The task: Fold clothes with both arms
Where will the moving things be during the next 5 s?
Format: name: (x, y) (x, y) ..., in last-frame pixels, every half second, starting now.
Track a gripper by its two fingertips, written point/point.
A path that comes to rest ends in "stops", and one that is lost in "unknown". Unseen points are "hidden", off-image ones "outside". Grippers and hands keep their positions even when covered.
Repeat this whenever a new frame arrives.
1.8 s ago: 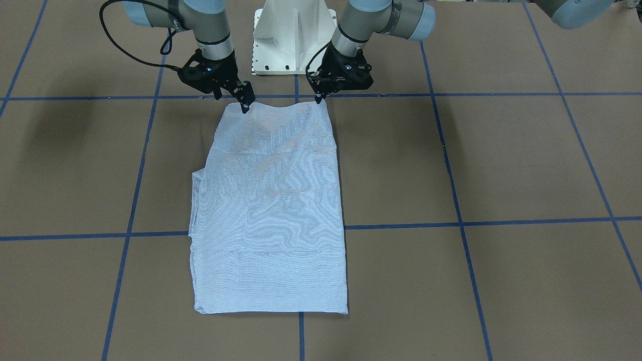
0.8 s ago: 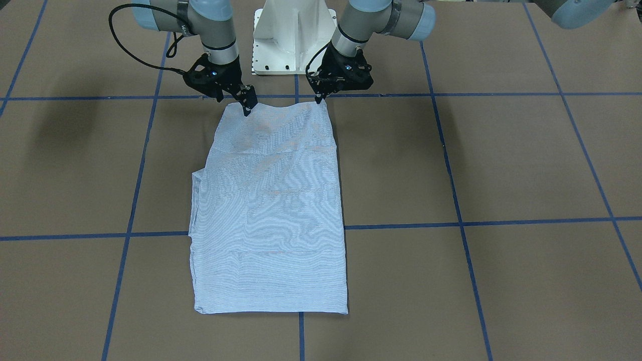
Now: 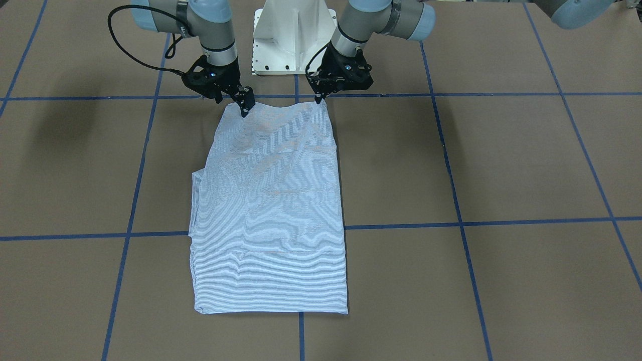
light blue striped garment: (271, 208) (271, 208) (271, 208) (271, 208) (271, 208) (271, 208) (271, 208) (271, 207) (271, 206) (271, 206) (274, 180)
robot's left gripper: (318, 102)/(317, 102) (317, 102)/(317, 102) (317, 102)/(317, 102) (317, 102)/(317, 102) (317, 102)/(316, 102) (317, 102)/(316, 102) (317, 103)/(317, 103) (317, 103)/(317, 103) (317, 103)/(316, 103) (316, 99)/(315, 99) (319, 78)/(318, 78)
robot's right gripper: (244, 116)/(220, 103) (242, 116)/(222, 105) (242, 117)/(221, 105) (241, 117)/(219, 105) (241, 117)/(217, 104) (241, 117)/(218, 104) (236, 116)/(225, 110) (233, 116)/(229, 114) (234, 115)/(234, 115) (236, 110)/(235, 109) (243, 83)/(243, 82)

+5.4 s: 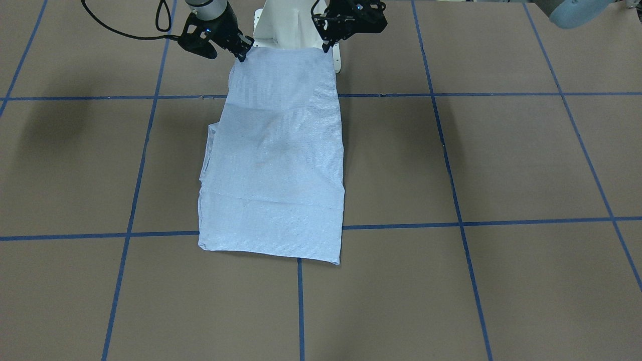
light blue striped garment: (276, 160) (281, 128) (286, 115) (290, 108) (290, 119) (290, 129) (292, 138) (293, 143) (294, 146) stops
robot's left gripper: (326, 50)/(325, 50) (326, 19)/(325, 19) outside (327, 28)/(326, 28) (333, 76)/(332, 76) (331, 111)/(330, 111) (341, 132)/(341, 132) (344, 146)/(344, 146) (348, 157)/(347, 157) (350, 161)/(349, 161) (367, 164)/(345, 168)
robot's right gripper: (243, 58)/(242, 58) (245, 28)/(244, 28) (246, 10)/(245, 10) (252, 36)/(252, 36) (246, 75)/(245, 75) (246, 113)/(245, 113) (247, 135)/(246, 135) (252, 155)/(251, 155) (253, 171)/(252, 171) (255, 172)/(254, 172) (256, 180)/(234, 171)

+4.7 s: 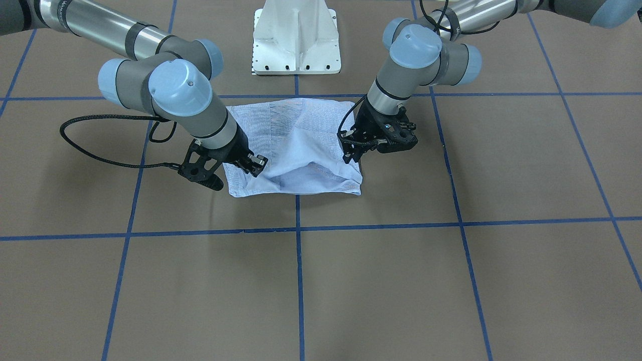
robot's left gripper: (351, 161)/(347, 161) (374, 165)/(346, 170) (381, 166)/(351, 172) stops
robot's right gripper: (255, 173)/(250, 172) (258, 181)/(230, 170) (274, 174)/(239, 171) (271, 176)/(235, 183) (268, 174)/(236, 182) (263, 177)/(245, 182) (254, 186)/(236, 191) (259, 183)/(241, 188) (256, 183)/(249, 185) (246, 186)/(246, 186) (234, 187)/(233, 187)

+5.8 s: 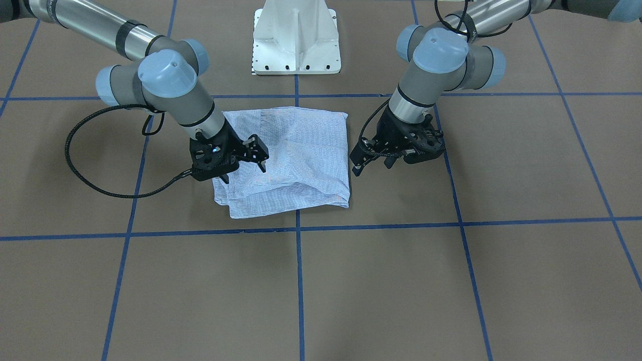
robot's left gripper: (385, 167)/(356, 174) (387, 168)/(358, 174) (389, 168)/(359, 175) (390, 169)/(360, 176) (393, 171)/(364, 177) (453, 183)/(420, 186) (587, 192)/(546, 189) outside outside outside outside
robot's right gripper: (263, 170)/(231, 181) (301, 152)/(268, 163) (319, 162)/(286, 172) (319, 175)/(287, 183) (322, 186)/(288, 194) (309, 205)/(270, 212) (185, 216)/(135, 224) outside outside outside outside

